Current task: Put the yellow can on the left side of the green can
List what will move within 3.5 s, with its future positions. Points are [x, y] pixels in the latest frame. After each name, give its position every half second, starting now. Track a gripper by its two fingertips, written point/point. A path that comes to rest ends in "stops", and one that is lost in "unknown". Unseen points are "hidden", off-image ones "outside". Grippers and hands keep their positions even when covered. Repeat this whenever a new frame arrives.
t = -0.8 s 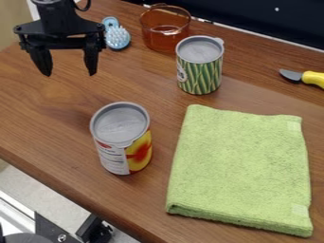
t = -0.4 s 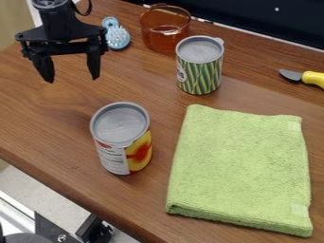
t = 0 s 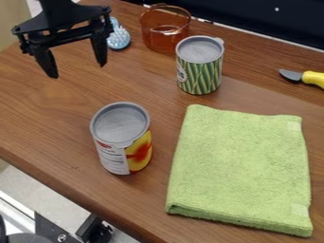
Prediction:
yellow can: [122, 138] [122, 138] [122, 138] [120, 135] [113, 117] [101, 94] [90, 74] [81, 58]
black robot gripper: [56, 78]/[102, 66] [93, 126]/[141, 106] [130, 173]/[179, 146] [131, 177]/[175, 152] [110, 149]/[154, 129] [90, 115]/[133, 99] [77, 90]/[118, 76] [67, 71]/[107, 58]

